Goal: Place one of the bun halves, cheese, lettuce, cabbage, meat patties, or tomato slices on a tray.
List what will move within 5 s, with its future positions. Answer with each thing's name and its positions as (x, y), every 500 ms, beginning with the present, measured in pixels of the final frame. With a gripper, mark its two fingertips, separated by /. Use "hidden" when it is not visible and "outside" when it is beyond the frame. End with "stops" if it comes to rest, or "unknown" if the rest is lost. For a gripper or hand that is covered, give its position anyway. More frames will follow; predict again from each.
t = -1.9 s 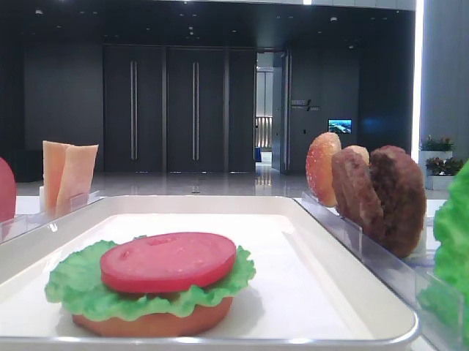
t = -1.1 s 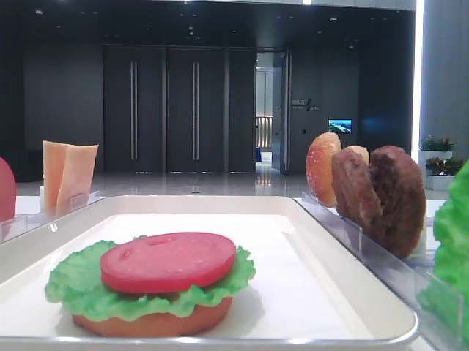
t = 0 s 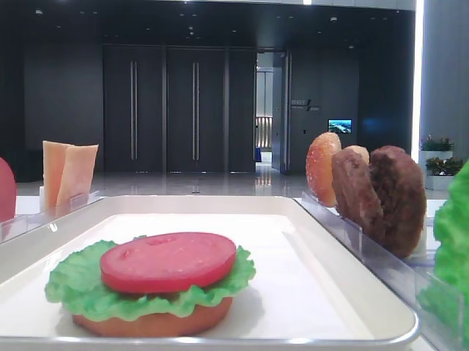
robot's right gripper: outside outside outside outside outside outside (388, 27)/(458, 35) (327, 77)/(390, 82) (304, 106)/(364, 111) (301, 143)/(360, 147) (300, 165)/(359, 167)

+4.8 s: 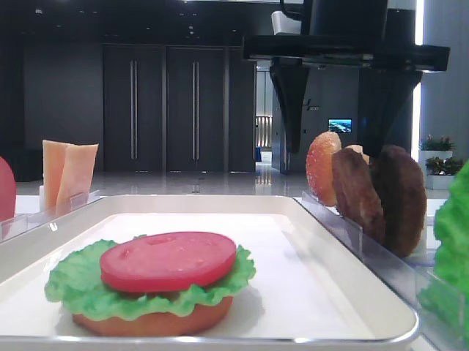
brown meat patty: (358, 197) (358, 197) (359, 198) (360, 199) (362, 200) (371, 181) (383, 154) (351, 133) (298, 88) (217, 58) (130, 107)
robot's right gripper: (300, 160)/(359, 162) (301, 183)/(359, 184) (294, 181)/(351, 183) (319, 183)/(351, 183) (332, 182)/(351, 182) (352, 169)/(370, 167) (365, 128)/(383, 127) (323, 100)/(341, 101) (297, 62)/(316, 65) (204, 1)/(225, 10) (101, 40)/(123, 58)

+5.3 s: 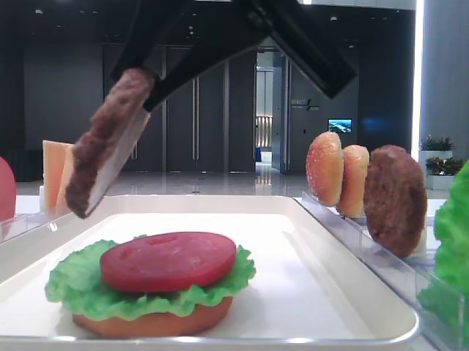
brown meat patty: (110, 143) (146, 143) (125, 169) (124, 183) (128, 195) (128, 199) (129, 204) (130, 209) (142, 223) (153, 237) (158, 243)
robot's right gripper: (112, 88)/(133, 106) (153, 96)/(170, 113) (136, 120)/(153, 138) (134, 135)/(151, 152) (138, 145)/(155, 162) (141, 146)/(158, 163) (142, 148)/(161, 166) (135, 143)/(172, 176) (138, 144)/(188, 187) (172, 161)/(232, 205) (220, 131)/(282, 163)

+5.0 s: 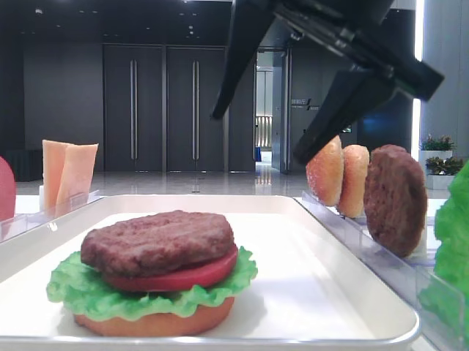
robot's right gripper: (220, 131)/(282, 163) (274, 79)/(336, 97) (356, 35)/(412, 49) outside outside outside stops

